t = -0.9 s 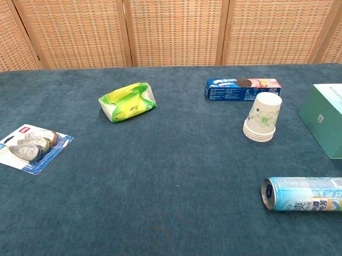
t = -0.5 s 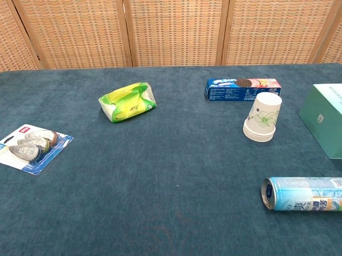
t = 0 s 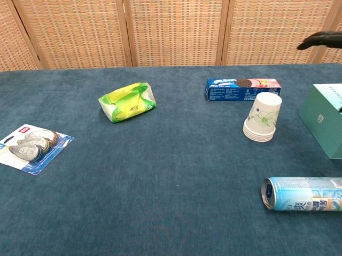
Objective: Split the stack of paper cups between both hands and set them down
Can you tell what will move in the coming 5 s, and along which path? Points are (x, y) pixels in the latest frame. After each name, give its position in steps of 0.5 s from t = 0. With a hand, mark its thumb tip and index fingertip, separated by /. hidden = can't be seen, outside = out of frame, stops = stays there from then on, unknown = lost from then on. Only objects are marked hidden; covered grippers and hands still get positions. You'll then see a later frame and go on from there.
stack of white paper cups: (262, 116) (262, 116) (263, 117) (259, 112) (235, 90) (208, 67) (198, 53) (202, 54) (205, 54) (209, 53) (212, 51)
single white paper cup: (261, 120) (261, 120) (262, 120) (257, 116) (231, 94) (203, 70) (192, 55) (196, 56) (199, 56) (203, 54) (206, 52)
left robot hand: outside outside outside outside outside (68, 59)/(80, 0) (136, 65)/(154, 13) (159, 55)/(166, 22) (169, 45)/(174, 24) (175, 39)/(176, 30) (178, 37)/(179, 31)
right robot hand: (340, 110)/(298, 48) (281, 112)/(258, 72) (272, 115)/(258, 89) (263, 111)/(255, 94) (244, 80)/(239, 69) (220, 52)/(219, 54) (209, 35)/(211, 46) (214, 36)/(215, 47) (217, 36)/(217, 48) (222, 36)/(222, 48) (225, 34)/(225, 46)

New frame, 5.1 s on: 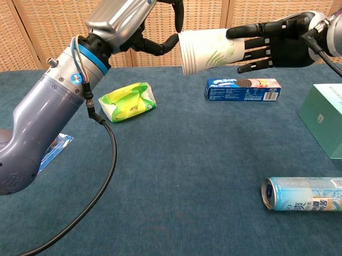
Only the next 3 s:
stack of white paper cups: (213, 50) (230, 46) (253, 62) (265, 101) (275, 126) (275, 131) (275, 131)
single white paper cup: (207, 51) (183, 53) (128, 55) (93, 99) (89, 123) stops
left robot hand: (179, 36)/(179, 31) (161, 34)/(161, 30) (106, 36)/(107, 31) (78, 79)/(89, 67) (75, 104)/(107, 70) (41, 75)/(64, 27) outside
right robot hand: (226, 34)/(226, 45) (243, 30)/(244, 42) (264, 51)/(260, 49) (277, 96)/(264, 71) (298, 126)/(265, 74) (337, 111)/(303, 45) outside

